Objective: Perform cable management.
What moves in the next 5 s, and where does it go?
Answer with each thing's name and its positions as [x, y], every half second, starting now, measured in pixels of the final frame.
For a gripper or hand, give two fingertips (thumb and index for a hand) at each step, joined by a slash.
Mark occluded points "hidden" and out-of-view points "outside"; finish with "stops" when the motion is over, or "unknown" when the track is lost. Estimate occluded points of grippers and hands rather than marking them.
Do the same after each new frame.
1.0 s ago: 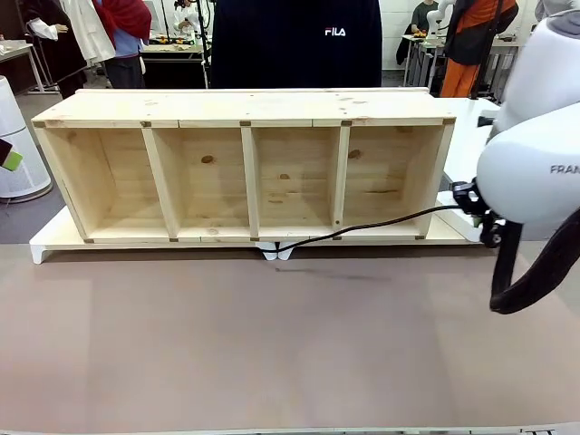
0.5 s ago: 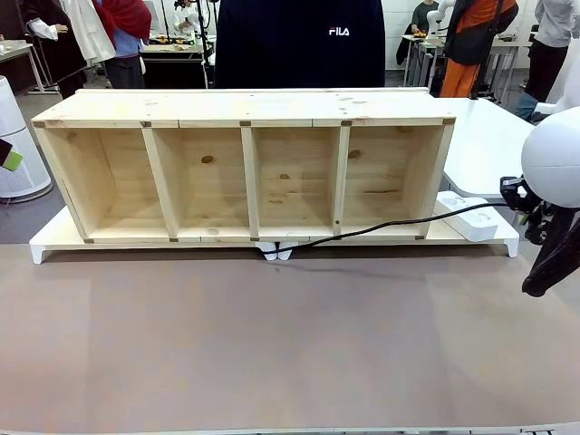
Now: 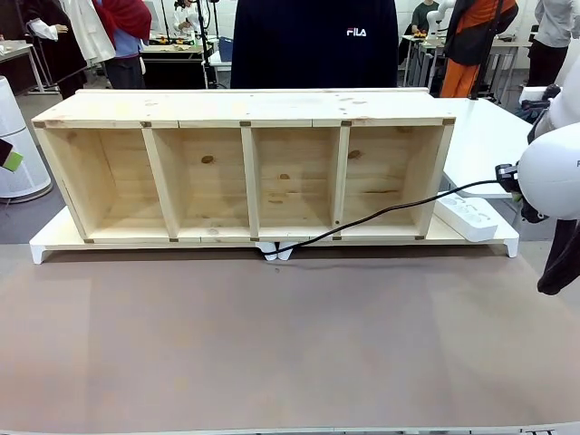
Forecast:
black power cable with plug: [384, 211] [382, 209] [377, 211] [373, 214] [373, 214] [373, 214] [373, 214] [373, 214] [373, 214] [381, 229] [385, 238]
human hand: outside outside outside outside [461, 168]/[475, 166] [461, 181]/[476, 186] [468, 188]/[480, 192] [469, 190]/[479, 195] [469, 190]/[479, 195] [481, 189]/[491, 198] [474, 181]/[486, 187]
robot's right gripper: [525, 198]/[516, 198] [515, 174]/[506, 174] [492, 166]/[485, 165] [486, 168]/[479, 167] [485, 167]/[477, 166] [485, 167]/[477, 167] [485, 167]/[477, 167] [485, 167]/[477, 167] [486, 168]/[476, 167] [502, 174]/[468, 172] [506, 171]/[467, 168]

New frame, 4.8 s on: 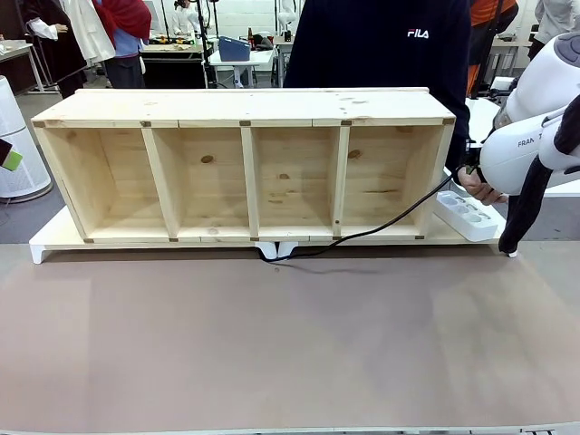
black power cable with plug: [379, 229] [393, 250] [394, 232] [390, 229] [392, 231] [405, 243] [421, 263] [429, 278] [409, 279] [389, 280] [389, 277]
human hand: [474, 189]/[486, 202] [473, 169]/[487, 165] [485, 156]/[497, 160] [485, 158]/[497, 162] [485, 168]/[497, 173] [483, 183]/[494, 188] [481, 183]/[491, 192] [477, 184]/[486, 197] [466, 185]/[478, 203] [454, 186]/[469, 208] [451, 189]/[464, 205]

